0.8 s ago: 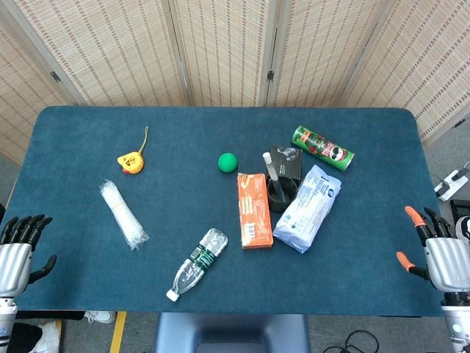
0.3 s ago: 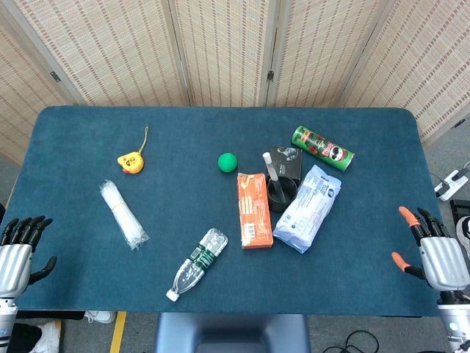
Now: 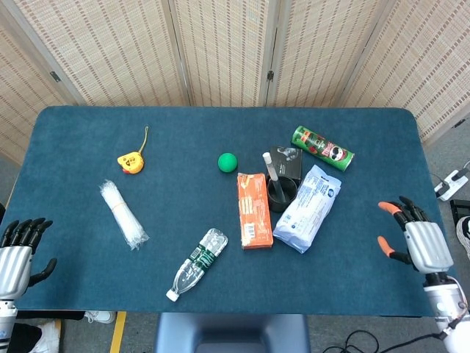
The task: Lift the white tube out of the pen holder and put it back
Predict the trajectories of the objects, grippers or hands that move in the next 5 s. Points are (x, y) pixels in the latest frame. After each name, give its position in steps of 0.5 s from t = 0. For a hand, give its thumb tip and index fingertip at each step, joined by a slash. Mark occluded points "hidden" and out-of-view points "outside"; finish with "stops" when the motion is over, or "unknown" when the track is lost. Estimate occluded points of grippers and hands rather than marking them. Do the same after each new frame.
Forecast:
white translucent tube: (275, 178) (275, 178) (275, 178) (275, 178) (274, 178) (273, 179) (274, 178) (282, 174) (298, 167) stops
left robot hand: (55, 259)/(52, 221) (53, 260)/(50, 224) (52, 261)/(49, 224) (50, 263)/(46, 225) (49, 263)/(46, 226) (48, 264)/(45, 227) (47, 264)/(43, 227) (48, 264)/(43, 226) (50, 262)/(46, 224) stops
right robot hand: (380, 238)/(380, 204) (332, 203)/(328, 177) (297, 184)/(294, 164) (281, 178)/(278, 162) (276, 178)/(274, 164) (272, 178)/(271, 165) (272, 175)/(272, 161) (281, 173)/(280, 160) (299, 169)/(296, 156) stops

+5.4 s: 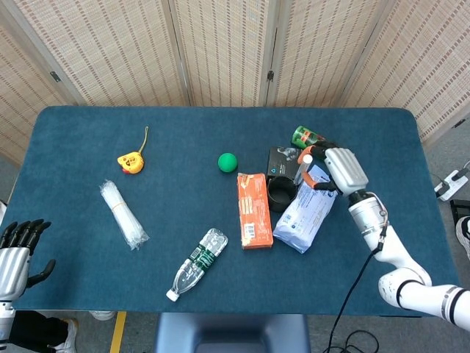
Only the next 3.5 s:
white translucent tube: (303, 170) (301, 169) (305, 169) (296, 171) (290, 173) (285, 181) (283, 184) (285, 176)
right robot hand: (304, 174)/(300, 161) (304, 170)/(300, 158) (306, 173)/(302, 161) (297, 173)/(293, 161) (290, 175)/(286, 164) (285, 181)/(282, 170) (285, 187)/(280, 172) (300, 189)/(297, 147)

